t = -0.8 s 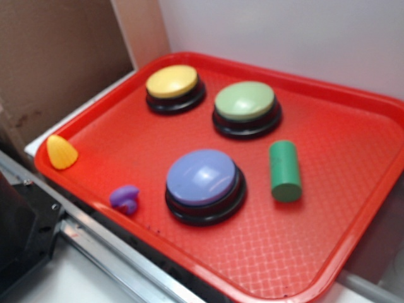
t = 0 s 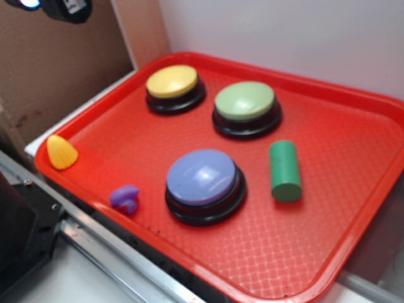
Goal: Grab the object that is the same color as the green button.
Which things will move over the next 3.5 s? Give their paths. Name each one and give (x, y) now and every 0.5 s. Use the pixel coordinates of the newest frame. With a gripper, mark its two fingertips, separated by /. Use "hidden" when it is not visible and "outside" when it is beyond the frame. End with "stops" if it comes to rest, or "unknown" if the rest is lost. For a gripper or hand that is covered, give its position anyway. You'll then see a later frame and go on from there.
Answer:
green cylinder: (285, 171) (285, 171) (285, 171) (285, 171) (285, 172) (259, 131) (191, 37) (114, 1)
black robot gripper: (27, 4)/(66, 14) (131, 60)/(185, 68) (235, 116)/(305, 121) (257, 146)/(320, 161) (263, 160)/(317, 178) (246, 117)/(289, 136) (186, 23)/(222, 35) outside

